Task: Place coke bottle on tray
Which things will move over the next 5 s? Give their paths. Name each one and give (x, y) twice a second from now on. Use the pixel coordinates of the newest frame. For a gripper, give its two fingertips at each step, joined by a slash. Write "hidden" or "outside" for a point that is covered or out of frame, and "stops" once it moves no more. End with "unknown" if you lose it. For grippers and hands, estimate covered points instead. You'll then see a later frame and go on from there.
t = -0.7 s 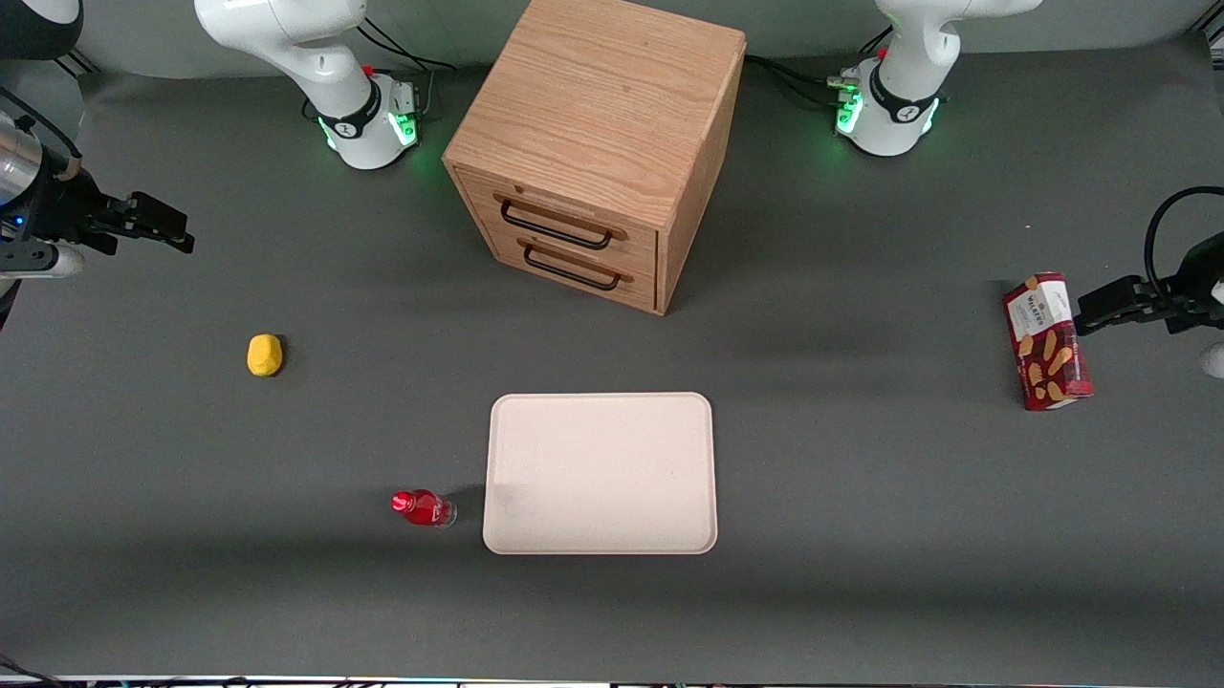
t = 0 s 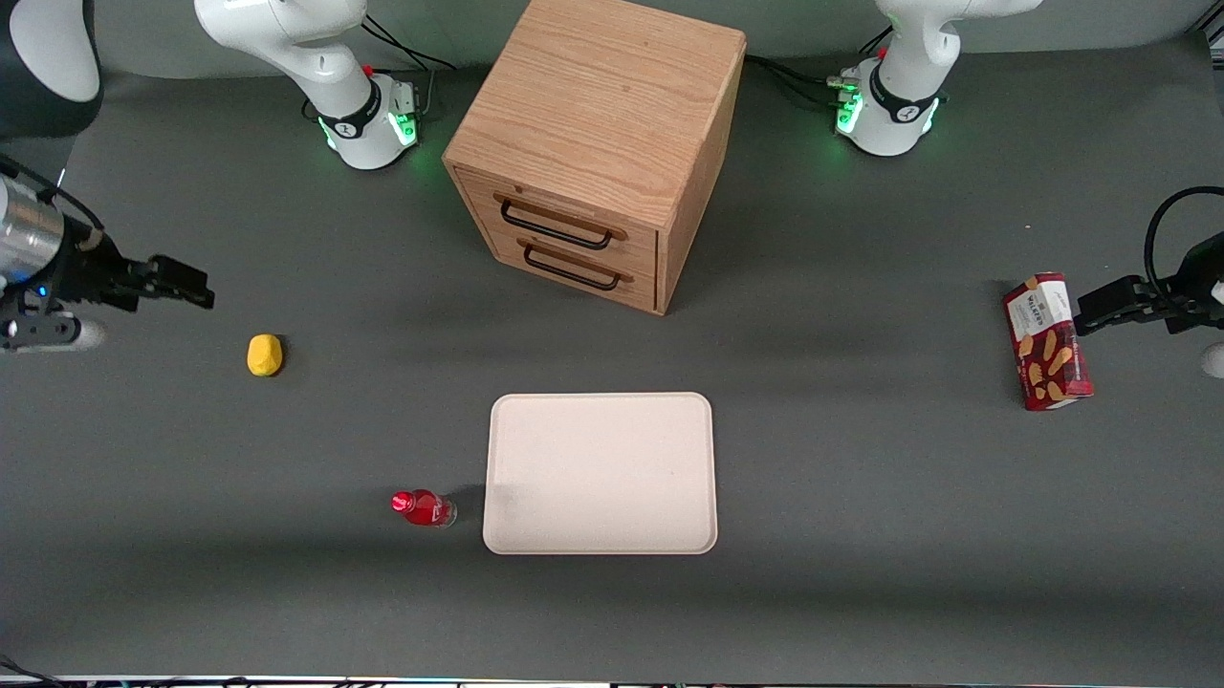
red coke bottle: (423, 508) (423, 508) (423, 508) (423, 508) (423, 508) (423, 508) (423, 508) (404, 512) (355, 446) (402, 429) (449, 421)
gripper: (141, 304)/(210, 301) (224, 394)/(294, 388) (287, 451)/(353, 445) (342, 486)/(402, 480) (372, 505)/(430, 499) (382, 508)/(436, 502) (400, 508)/(421, 506) (381, 510)/(404, 507) (325, 446)/(351, 441) (339, 386)/(367, 379) (420, 411)/(446, 405)

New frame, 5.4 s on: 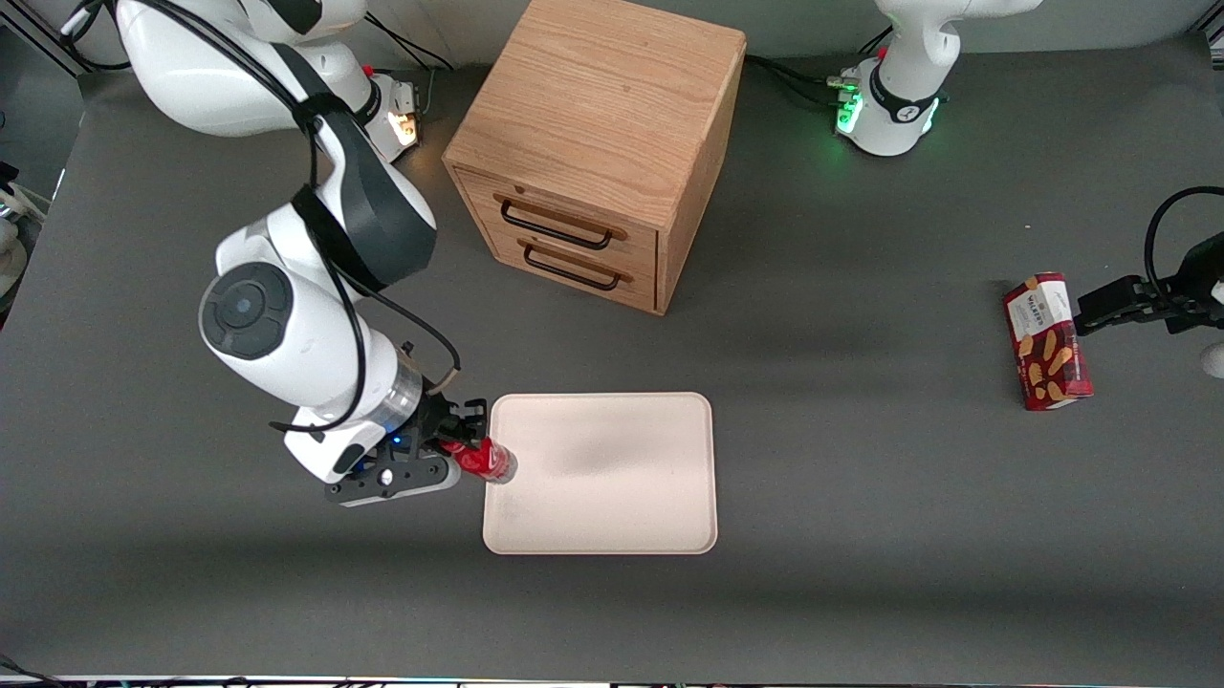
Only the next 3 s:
red coke bottle: (480, 457) (488, 472) (497, 487) (505, 501) stops
gripper: (451, 448)/(476, 443) (471, 482)/(494, 478) (482, 493)/(503, 488) (479, 495)/(514, 488) (462, 501)/(521, 488) (374, 448)/(439, 439) (225, 351)/(288, 349)

